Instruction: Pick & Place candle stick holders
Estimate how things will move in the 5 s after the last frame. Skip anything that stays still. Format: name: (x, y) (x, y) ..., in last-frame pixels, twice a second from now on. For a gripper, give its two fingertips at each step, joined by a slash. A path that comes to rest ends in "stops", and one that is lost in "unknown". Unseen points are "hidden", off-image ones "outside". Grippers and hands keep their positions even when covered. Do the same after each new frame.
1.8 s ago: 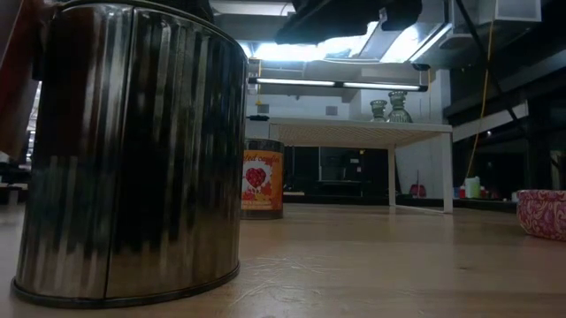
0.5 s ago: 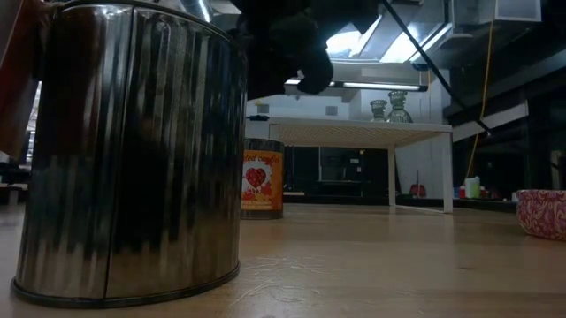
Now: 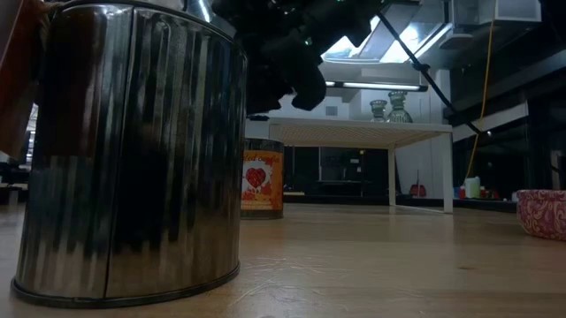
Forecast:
large ribbed glass candlestick holder: hidden hidden (242, 182) (292, 178) (355, 127) (410, 78) (424, 52) (422, 63) (423, 78) (424, 93) (424, 106)
right gripper: (226, 120)/(218, 102) (225, 134)/(221, 122) (246, 143)/(243, 136) (298, 142)/(293, 133) (355, 88)/(349, 80) (407, 38)/(402, 31) (434, 16)/(429, 12) (431, 33)/(428, 28) (431, 50)/(427, 46) (430, 67)/(426, 64) (428, 81)/(424, 78)

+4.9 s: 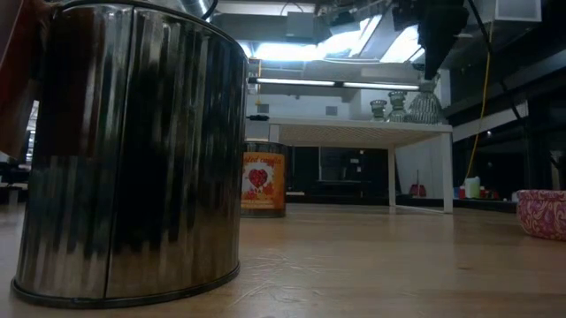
left gripper: outside outside outside outside outside outside outside outside (258, 119)/(257, 106) (276, 113)/(276, 103) (274, 119)/(268, 117)
right gripper: (430, 80)/(425, 78) (423, 85)/(419, 82) (419, 87)/(415, 83) (415, 85)/(412, 80) (419, 82)/(415, 75) (428, 86)/(424, 72) (438, 90)/(432, 70) (439, 104)/(434, 78) (446, 123)/(438, 94) (464, 141)/(445, 113) (467, 139)/(445, 113)

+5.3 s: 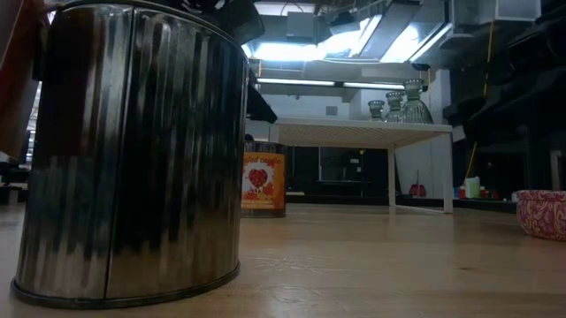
left gripper: (275, 120)/(267, 120) (274, 122)/(267, 121) (272, 123)/(266, 123) (268, 126)/(262, 125) (262, 129)/(254, 129) (251, 132)/(240, 133) (252, 129)/(237, 130) (257, 128)/(238, 129) (253, 135)/(236, 136) (250, 143)/(234, 143) (249, 147)/(235, 149)
right gripper: (466, 135)/(445, 113) (449, 136)/(444, 114) (437, 134)/(444, 114) (437, 132)/(443, 113) (439, 135)/(443, 113) stops

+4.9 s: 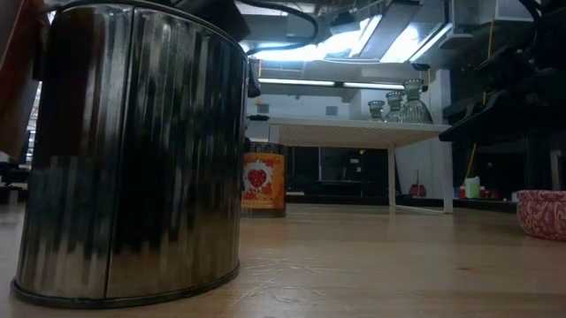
candle tin with orange heart label: (259, 179) (259, 179) (260, 179) (264, 180) (271, 169) (279, 150) (295, 117) (319, 70) (331, 52) (336, 68) (337, 102)
left gripper: (247, 148)/(232, 148) (259, 140)/(246, 150) (260, 145)/(251, 151) (261, 153)/(256, 150) (271, 140)/(266, 138) (277, 121)/(272, 118) (292, 85)/(287, 82) (314, 36)/(310, 33) (326, 20)/(322, 18) (336, 41)/(331, 39) (346, 83)/(341, 81)

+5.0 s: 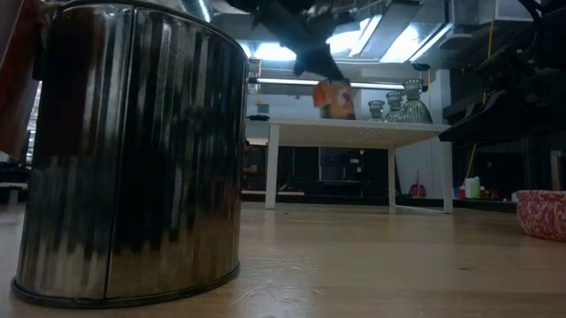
left gripper: (346, 83)/(341, 81) (342, 92)/(337, 91) (347, 95)/(342, 94) (347, 92)/(341, 94) (347, 79)/(340, 81) (338, 61)/(332, 64) (328, 57)/(323, 60) outside outside outside outside

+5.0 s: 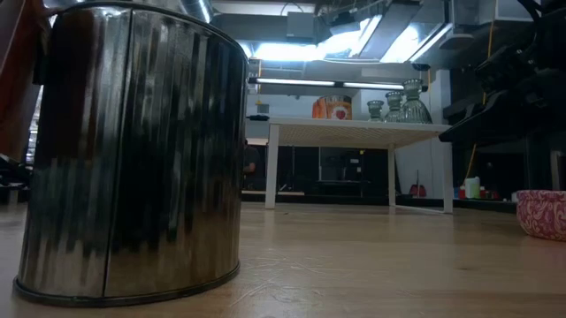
ribbed silver candle tin with tag: (137, 155) (149, 158) (162, 160) (179, 148) (204, 112) (246, 85) (304, 82) (337, 86) (352, 85) (363, 82) (353, 83)
left gripper: outside outside outside (114, 53)/(128, 38) (144, 22)/(157, 11) (197, 4)/(207, 0) (268, 16)/(276, 11) (312, 32)/(318, 25) (336, 42)/(340, 37) (353, 49)/(357, 45) (346, 56)/(350, 51)

